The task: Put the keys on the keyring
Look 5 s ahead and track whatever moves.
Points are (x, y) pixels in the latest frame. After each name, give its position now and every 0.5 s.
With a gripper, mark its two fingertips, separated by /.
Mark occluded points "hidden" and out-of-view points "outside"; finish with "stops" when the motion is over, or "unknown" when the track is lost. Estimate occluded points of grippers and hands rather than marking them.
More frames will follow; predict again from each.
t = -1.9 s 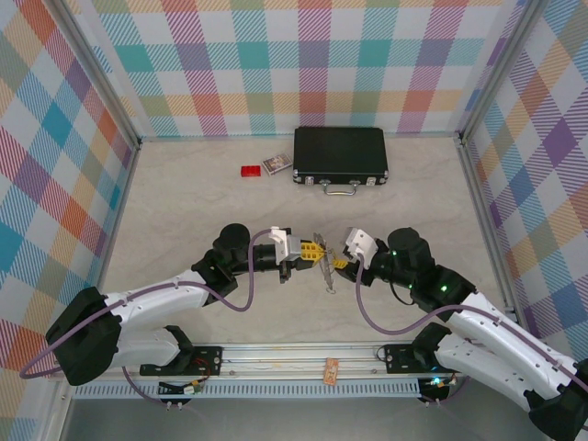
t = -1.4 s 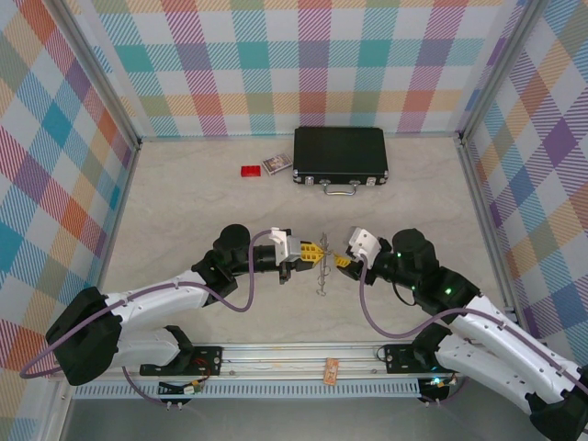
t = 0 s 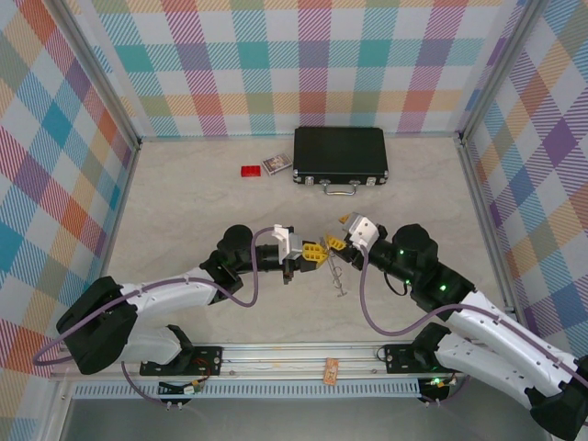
key with yellow tag: (325, 252) (327, 250) (328, 246) (328, 243) (329, 243) (328, 242) (329, 241) (327, 238) (325, 245) stops
robot's left gripper: (328, 255)/(328, 255) (328, 255)/(328, 255) (331, 249)/(331, 249) (331, 248)/(331, 248) (330, 248)/(330, 248) (330, 248)/(330, 248) (329, 246)/(329, 249) (316, 231)/(320, 248) (319, 234)/(323, 252) (325, 240)/(327, 254) (329, 242)/(331, 254)
robot's right gripper: (329, 237)/(339, 222) (326, 236)/(336, 219) (345, 239)/(353, 227) (332, 252)/(338, 240) (332, 252)/(337, 241) (333, 247)/(334, 247) stops

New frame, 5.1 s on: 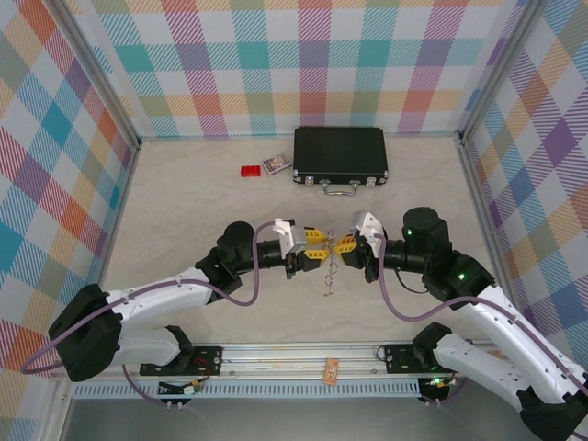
metal keyring plate with rings: (331, 260) (331, 261) (331, 262) (325, 260) (319, 256) (313, 253) stops
key with yellow tag: (326, 245) (324, 249) (325, 248) (323, 246) (312, 246) (297, 251) (299, 245) (301, 243) stops
key with yellow tag: hidden (337, 254) (337, 254) (332, 253) (327, 252) (323, 253) (316, 243) stops
robot's left gripper: (327, 240)/(330, 252) (325, 238)/(327, 245) (327, 245)/(327, 246) (320, 241)/(320, 241) (311, 238)/(311, 238) (303, 237)/(303, 238) (300, 233)/(300, 233) stops
robot's right gripper: (335, 248)/(335, 248) (335, 247)/(335, 247) (335, 248)/(335, 248) (331, 246)/(331, 246) (322, 241)/(323, 238) (320, 245)/(325, 235) (313, 235)/(318, 224) (313, 238)/(316, 227) (310, 239)/(312, 228) (310, 241)/(311, 233) (311, 237)/(311, 237)

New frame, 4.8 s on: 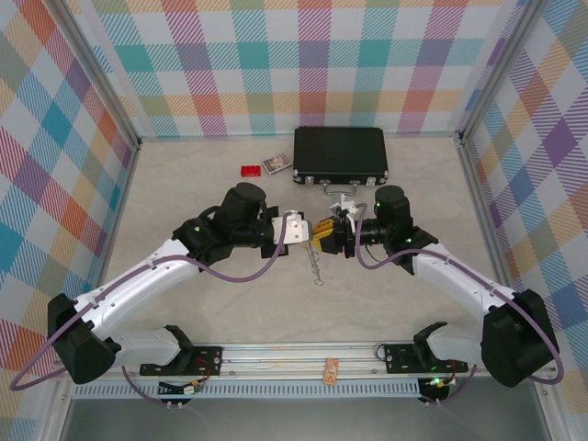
robot's right gripper: (310, 239)/(311, 235) (314, 238)/(314, 238) (321, 230)/(321, 230) (324, 230)/(326, 223) (321, 233)/(325, 224) (314, 237)/(316, 225) (309, 242)/(311, 229) (307, 238)/(307, 233) (306, 239)/(306, 236) (308, 237)/(308, 237) (321, 228)/(321, 228)

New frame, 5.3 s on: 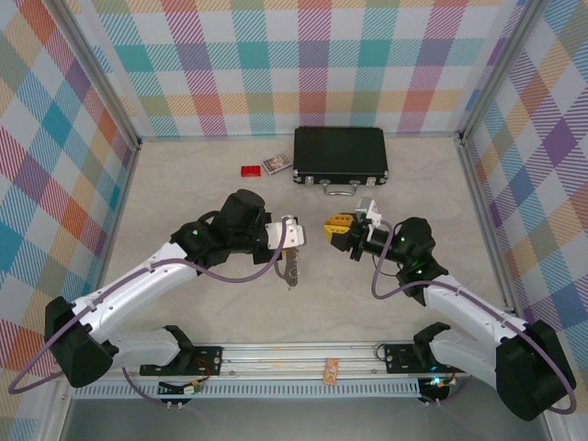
metal keyring plate with rings: (288, 260) (305, 252) (298, 256) (299, 255) (301, 254) (305, 252) (313, 248) (313, 248) (302, 255) stops
key with yellow tag: (284, 253) (294, 249) (289, 247) (292, 248) (296, 248) (301, 247) (306, 242) (305, 241) (293, 247) stops
key with yellow tag: (295, 254) (306, 253) (304, 257) (305, 254) (309, 249) (313, 245) (320, 242) (321, 244) (310, 253) stops
robot's right gripper: (324, 226)/(326, 222) (317, 239)/(322, 227) (310, 238)/(313, 223) (304, 249)/(306, 234) (305, 247)/(305, 239) (306, 242)/(306, 242) (318, 234)/(318, 234) (321, 234)/(324, 228) (316, 240)/(320, 227) (306, 246)/(308, 233) (304, 246)/(304, 238)

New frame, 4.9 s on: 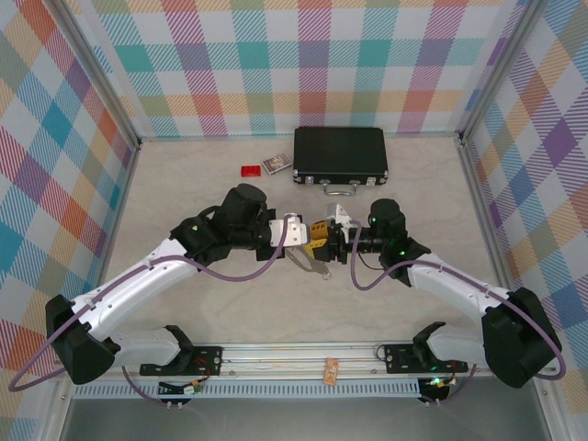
metal keyring plate with rings: (305, 255) (304, 259) (309, 253) (303, 250) (306, 246) (327, 238) (325, 236) (316, 236) (307, 237) (303, 235) (301, 234)
key with yellow tag: (293, 248) (298, 248) (303, 250) (298, 251) (286, 252) hidden hidden (307, 254) hidden hidden (285, 252)
key with yellow tag: (309, 251) (310, 253) (315, 248) (310, 249) (313, 250) (333, 250) (323, 266) (314, 260) (313, 267) stops
robot's left gripper: (297, 235)/(297, 236) (297, 235)/(297, 236) (295, 233)/(295, 233) (293, 236)/(293, 236) (305, 232)/(305, 232) (340, 216)/(341, 216) (318, 234)/(318, 234) (299, 247)/(299, 247) (286, 245)/(287, 247) (271, 238)/(281, 252) (214, 207)/(248, 214)
robot's right gripper: (303, 246)/(304, 237) (304, 246)/(304, 243) (311, 242)/(311, 242) (315, 241)/(317, 235) (323, 236)/(343, 214) (358, 227)/(390, 215) (362, 234)/(394, 224) (356, 233)/(388, 223) (354, 233)/(386, 222) (354, 235)/(385, 223) (360, 228)/(394, 222)

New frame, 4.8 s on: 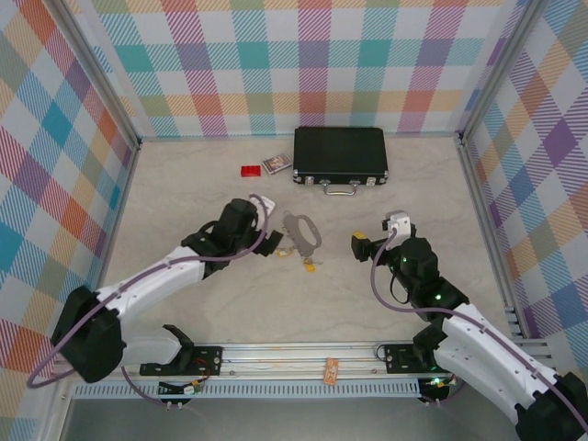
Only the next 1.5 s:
robot's left gripper: (245, 213)/(274, 231) (169, 227)/(203, 219) (178, 222)/(210, 216) (181, 220)/(213, 216)
robot's right gripper: (357, 232)/(390, 223) (368, 221)/(401, 216) (390, 212)/(422, 211) (388, 212)/(419, 212)

